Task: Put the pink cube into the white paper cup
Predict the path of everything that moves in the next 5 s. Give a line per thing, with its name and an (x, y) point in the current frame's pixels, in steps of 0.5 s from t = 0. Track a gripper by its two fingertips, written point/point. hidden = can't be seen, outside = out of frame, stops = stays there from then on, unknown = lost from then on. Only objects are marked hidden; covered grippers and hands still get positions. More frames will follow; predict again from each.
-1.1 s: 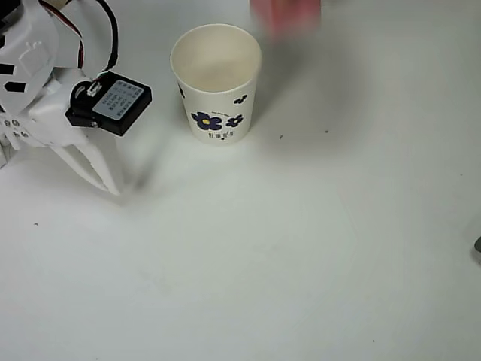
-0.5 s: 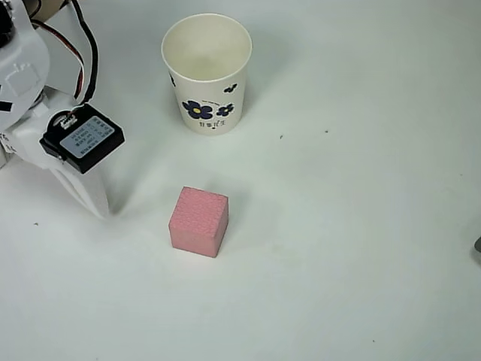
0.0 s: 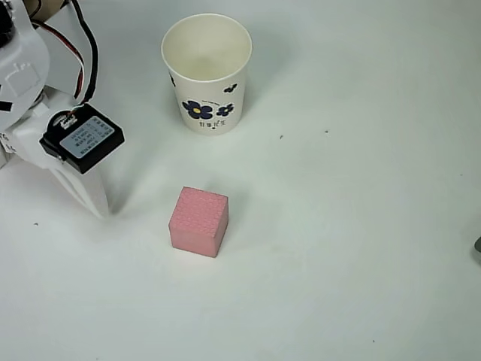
pink cube: (199, 221) (199, 221) (199, 221) (199, 221) (199, 221) (199, 221) (199, 221) (199, 221) (198, 220) (192, 186) (197, 116)
white robot gripper: (100, 217)/(106, 218) (99, 218)/(105, 219) (129, 201)/(138, 202) (144, 187)/(157, 190) (157, 189)/(188, 186) (165, 195)/(218, 187) (163, 207)/(233, 197) (160, 215)/(234, 211) (168, 221)/(231, 219) (164, 189)/(222, 187) (168, 124)/(226, 112)

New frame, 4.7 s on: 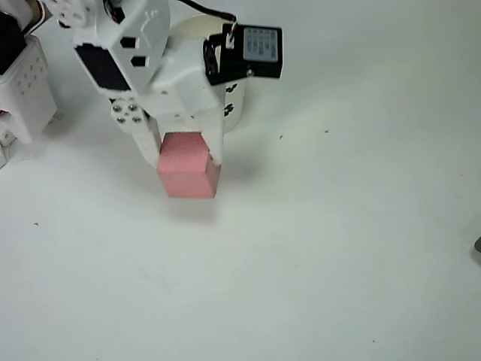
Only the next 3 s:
pink cube: (189, 165) (203, 83) (207, 38) (204, 17) (206, 45) (209, 80) (209, 80)
white robot gripper: (159, 168)/(218, 164) (173, 94)/(232, 77) (178, 50)/(235, 29) (176, 26)/(232, 8) (156, 26)/(231, 0) (136, 35)/(232, 0) (136, 35)/(232, 0)

